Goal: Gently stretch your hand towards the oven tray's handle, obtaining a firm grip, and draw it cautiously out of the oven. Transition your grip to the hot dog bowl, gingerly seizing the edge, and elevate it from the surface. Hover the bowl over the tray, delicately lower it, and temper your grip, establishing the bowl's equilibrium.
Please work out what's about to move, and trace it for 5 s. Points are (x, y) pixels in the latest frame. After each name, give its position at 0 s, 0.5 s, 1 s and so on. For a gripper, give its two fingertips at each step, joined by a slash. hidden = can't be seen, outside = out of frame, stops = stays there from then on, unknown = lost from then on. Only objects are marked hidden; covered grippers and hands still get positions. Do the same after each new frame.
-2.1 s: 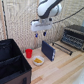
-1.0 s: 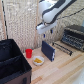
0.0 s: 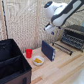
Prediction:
gripper: (59, 29)/(54, 33) (63, 28)/(58, 33) (66, 29)/(62, 35) (67, 30)/(63, 36) (68, 32)/(64, 37) (71, 33)/(67, 38) (72, 34)/(68, 39) (73, 36)/(70, 41) (74, 38)/(71, 42) (73, 39)/(72, 41) (72, 39)/(72, 39)

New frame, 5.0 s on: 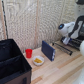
grey oven tray: (77, 37) (74, 38) (71, 39) stops
gripper: (72, 39)/(72, 39) (69, 40)/(69, 41) (66, 42)/(66, 42) (66, 40)/(65, 43) (67, 34)/(64, 39) (68, 29)/(64, 35) (67, 26)/(62, 32) (62, 27)/(57, 32) (57, 26)/(50, 30) (51, 28)/(44, 30) (45, 32)/(38, 34)

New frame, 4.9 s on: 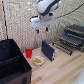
white bowl with hot dog: (38, 61) (38, 61) (38, 61) (38, 61) (38, 61) (38, 61) (38, 61) (38, 61) (39, 61) (40, 61) (40, 61)
dark blue book: (48, 51) (48, 51) (48, 51) (48, 51) (48, 51) (49, 51) (52, 51) (55, 54) stops
gripper: (46, 31)/(39, 33) (43, 37)/(36, 38) (43, 43)/(36, 44) (44, 48)/(36, 49) (45, 51)/(38, 53) (46, 54)/(39, 56) (46, 56)/(39, 58) (43, 56)/(39, 58) (44, 59)/(43, 59) (44, 58)/(44, 59) (44, 57)/(43, 57)

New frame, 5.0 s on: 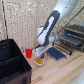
white bowl with hot dog: (40, 61) (40, 61) (40, 61) (40, 61) (40, 62) (39, 61) (39, 59) (39, 56) (38, 49) (38, 41) (39, 32)
gripper: (44, 57)/(43, 57) (45, 50)/(45, 50) (45, 51)/(44, 51) (47, 54)/(42, 57) (45, 56)/(41, 59) (45, 59)/(43, 61) (43, 59)/(43, 60) (43, 54)/(43, 54) (43, 47)/(42, 47) (43, 40)/(42, 41) (45, 32)/(45, 32)

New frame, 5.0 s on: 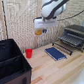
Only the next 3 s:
white bowl with hot dog: (39, 32) (44, 27) (50, 24) (56, 26) (62, 28) (65, 31) (66, 35)
gripper: (45, 32)/(45, 32) (49, 27)/(49, 27) (56, 25)/(55, 25) (63, 26)/(62, 26) (69, 29)/(68, 29) (72, 32)/(72, 32) (73, 36)/(72, 36)

